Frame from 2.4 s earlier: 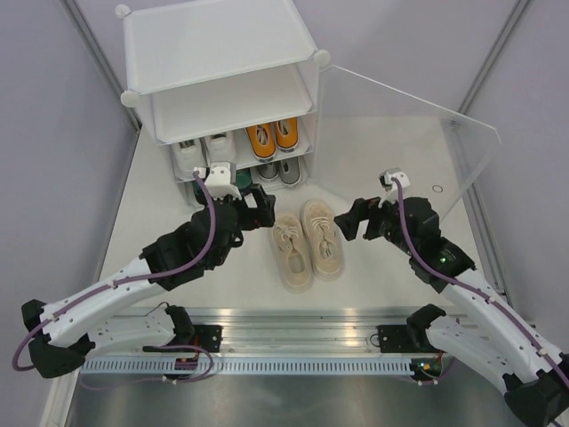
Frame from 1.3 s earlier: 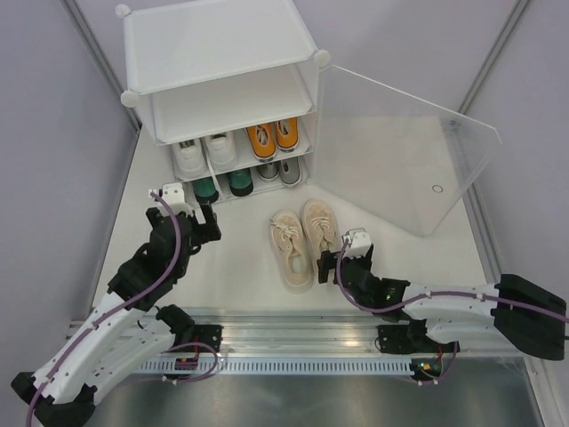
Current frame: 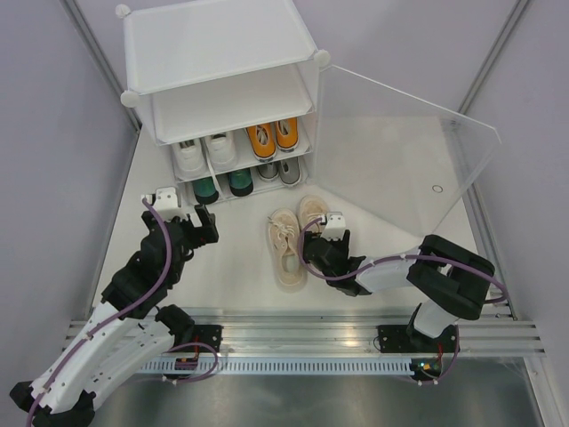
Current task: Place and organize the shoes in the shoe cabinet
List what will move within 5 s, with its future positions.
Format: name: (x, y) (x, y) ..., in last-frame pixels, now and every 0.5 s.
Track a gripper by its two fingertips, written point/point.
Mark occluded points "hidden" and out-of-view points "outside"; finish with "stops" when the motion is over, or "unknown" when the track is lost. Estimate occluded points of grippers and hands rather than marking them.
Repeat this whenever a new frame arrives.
beige lace-up sneaker: (317, 235) (316, 233) (299, 205) (276, 154) (274, 118) (278, 106) (281, 96) (279, 96) stops
robot's left gripper: (179, 219)/(212, 215) (176, 219)/(209, 214) (168, 220)/(201, 214) stops
robot's right gripper: (307, 246)/(331, 245) (308, 252)/(332, 247) (306, 240)/(331, 232) (262, 169)/(289, 158) (268, 126)/(295, 117) (271, 107)/(298, 100) (269, 103)/(296, 96) (262, 97)/(293, 89) (266, 106)/(296, 97) (266, 109)/(296, 100) (264, 114)/(294, 104)

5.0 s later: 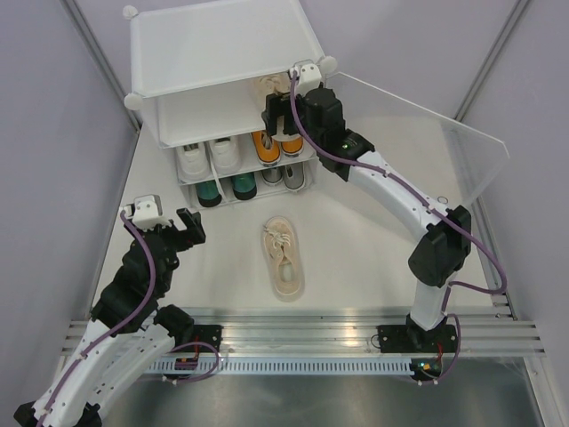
beige lace-up sneaker: (277, 100) (277, 100) (278, 99) (279, 96) (280, 93) (280, 89) stops
robot's right gripper: (263, 115)/(294, 106) (264, 119)/(295, 111) (268, 123)/(295, 116) (264, 116)/(292, 112) (262, 107)/(291, 105) (264, 101)/(293, 99) (265, 97)/(293, 93) (263, 91)/(291, 87) (262, 90)/(290, 86) (260, 96)/(291, 91) (269, 110)/(301, 105)

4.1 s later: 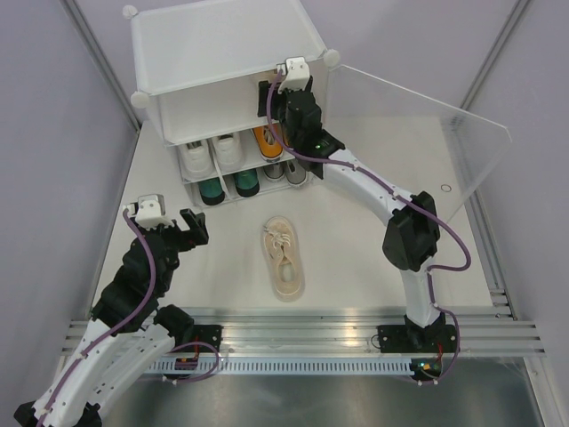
beige lace-up sneaker: (283, 258) (283, 258) (283, 258) (283, 258) (283, 258) (283, 258) (283, 258) (282, 256) (281, 255) (274, 256) (264, 244)
robot's right gripper: (262, 91)/(290, 87) (262, 99)/(293, 94) (271, 114)/(302, 108) (280, 154)/(309, 143) (281, 263)/(307, 248) (275, 282)/(304, 271) (272, 275)/(301, 267) (267, 272)/(295, 265) (268, 270)/(294, 264) (267, 279)/(291, 267) (260, 278)/(282, 263)

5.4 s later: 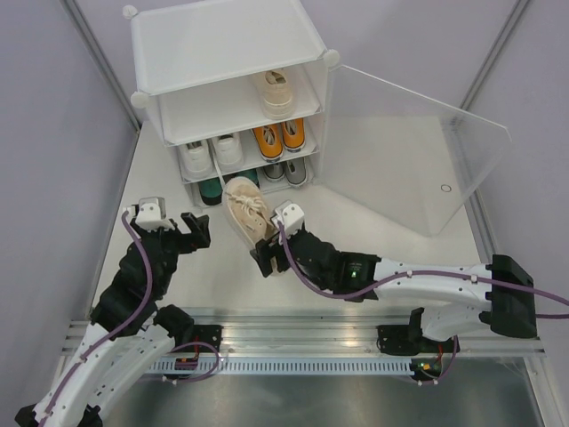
beige lace-up sneaker: (254, 223) (249, 151) (244, 121) (243, 108) (242, 104) (242, 102) (240, 102) (240, 102) (240, 101) (238, 98) (236, 95)
robot's right gripper: (252, 250)/(276, 232) (239, 175)/(268, 162) (236, 140)/(264, 130) (231, 125)/(259, 116) (231, 119)/(259, 110) (226, 109)/(258, 100) (230, 119)/(262, 108) (233, 136)/(265, 125) (239, 130)/(263, 123) (232, 120)/(257, 113) (231, 116)/(255, 108)

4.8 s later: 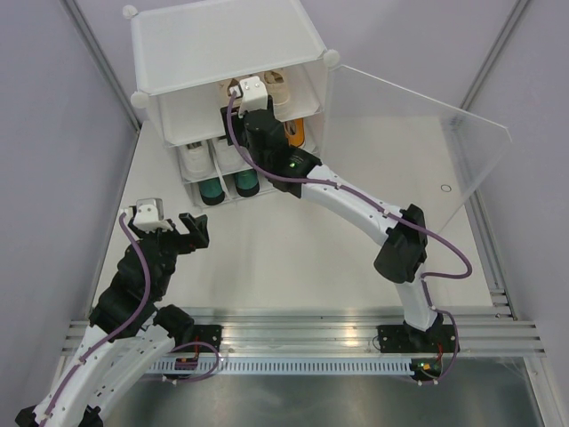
translucent cabinet door: (406, 149) (406, 149) (406, 149) (406, 149) (406, 149) (406, 149) (406, 149) (406, 149) (406, 149) (405, 153) (386, 170)
robot's right gripper: (231, 118)/(256, 111) (231, 117)/(255, 109) (234, 114)/(257, 107) (232, 111)/(255, 105) (229, 116)/(260, 106) (255, 122)/(283, 112) (400, 89)/(411, 89) (499, 99)/(524, 110) (522, 101)/(545, 114) (503, 107)/(519, 118) (458, 135)/(470, 139)

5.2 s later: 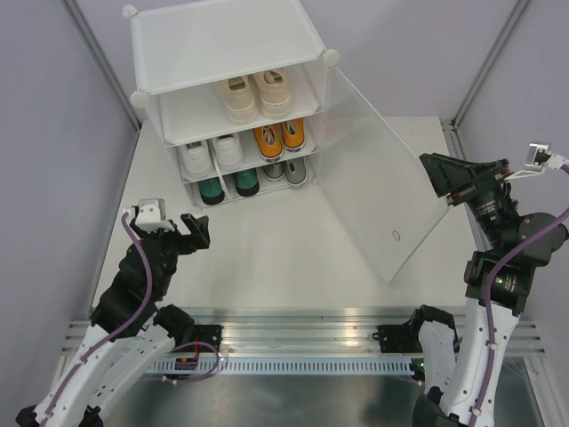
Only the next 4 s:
translucent cabinet door: (375, 180) (362, 183) (349, 187) (304, 181) (268, 158) (237, 138) stops
robot's left gripper: (173, 220)/(205, 216) (167, 220)/(199, 215) (163, 220)/(195, 214) (160, 221)/(192, 214) (137, 227)/(167, 216) (148, 222)/(179, 213) (163, 219)/(195, 213) (171, 218)/(203, 214) (171, 218)/(203, 214)
robot's right gripper: (423, 154)/(431, 154) (383, 165)/(388, 162) (344, 149)/(349, 150) (318, 146)/(324, 146) (235, 167)/(249, 167) (230, 133)/(252, 134) (240, 146)/(264, 145) (326, 175)/(357, 175) (358, 189)/(390, 194)

